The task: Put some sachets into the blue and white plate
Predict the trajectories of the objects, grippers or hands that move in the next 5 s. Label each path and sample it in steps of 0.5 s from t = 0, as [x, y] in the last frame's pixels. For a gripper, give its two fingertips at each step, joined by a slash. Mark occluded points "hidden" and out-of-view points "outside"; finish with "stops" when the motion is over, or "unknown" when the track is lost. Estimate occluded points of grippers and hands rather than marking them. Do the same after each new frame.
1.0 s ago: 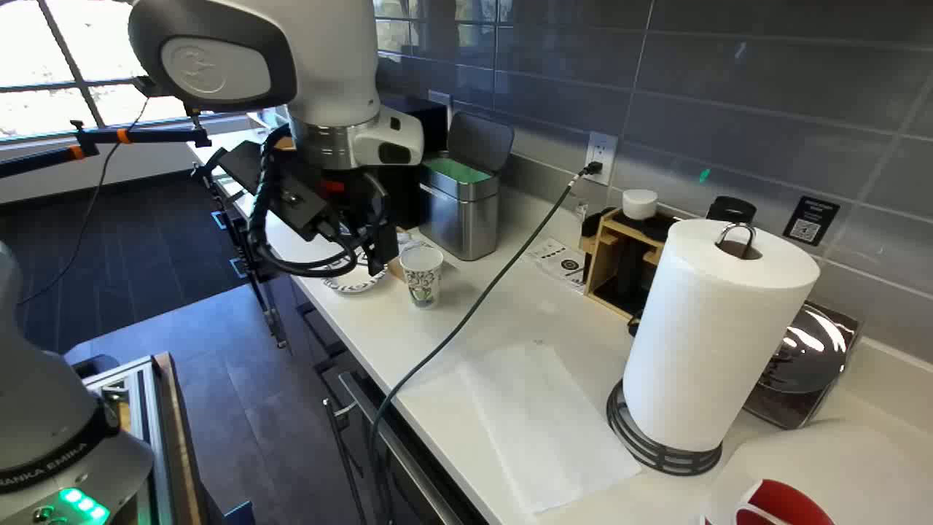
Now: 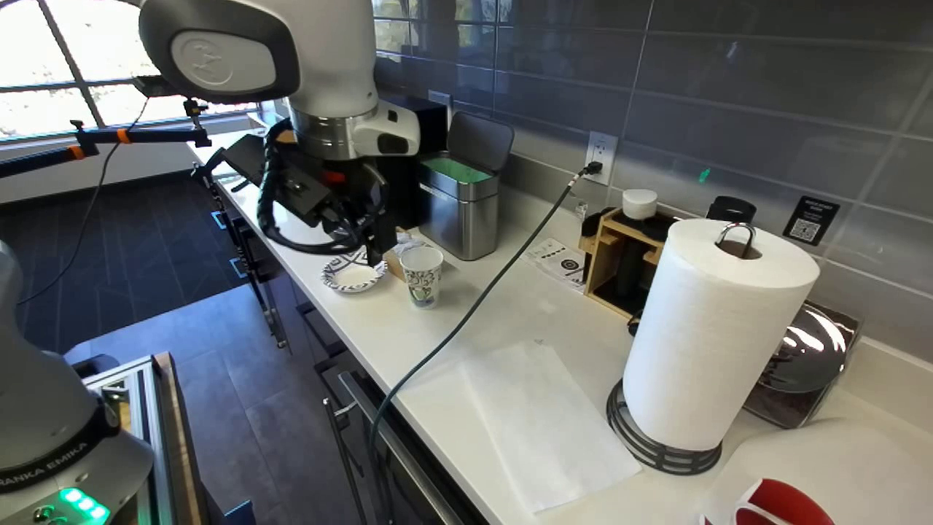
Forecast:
gripper: [374, 264]/[333, 234] [366, 206]/[327, 189] [375, 194]/[339, 178] [378, 204]/[355, 185] [392, 222]/[374, 208] [402, 229]/[388, 215] [413, 239]/[399, 226] [420, 244]/[404, 232] [420, 254]/[406, 246] [412, 253]/[410, 251] [412, 249]/[412, 249]

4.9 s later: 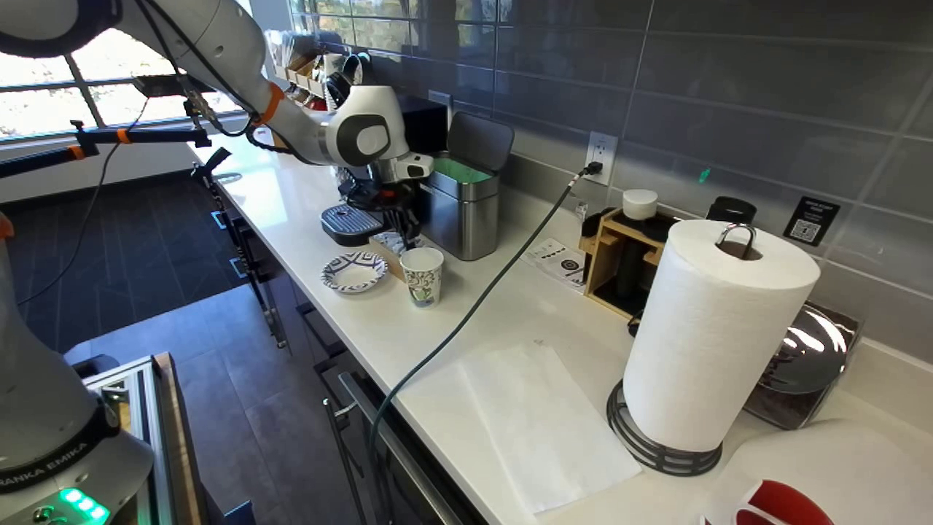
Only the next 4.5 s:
white sachets: [414, 245] [417, 239] [411, 238] [406, 233] [401, 228] [393, 226] [377, 234] [360, 243] [349, 250] [348, 253]
gripper: [412, 250]/[411, 250] [415, 238]/[414, 238] [407, 236]/[406, 236] [396, 229]/[395, 229] [396, 220]/[396, 219] [387, 219]/[386, 218] [370, 229]/[369, 228] [356, 239]/[355, 238] [343, 243]/[342, 242] [341, 245]/[341, 244]

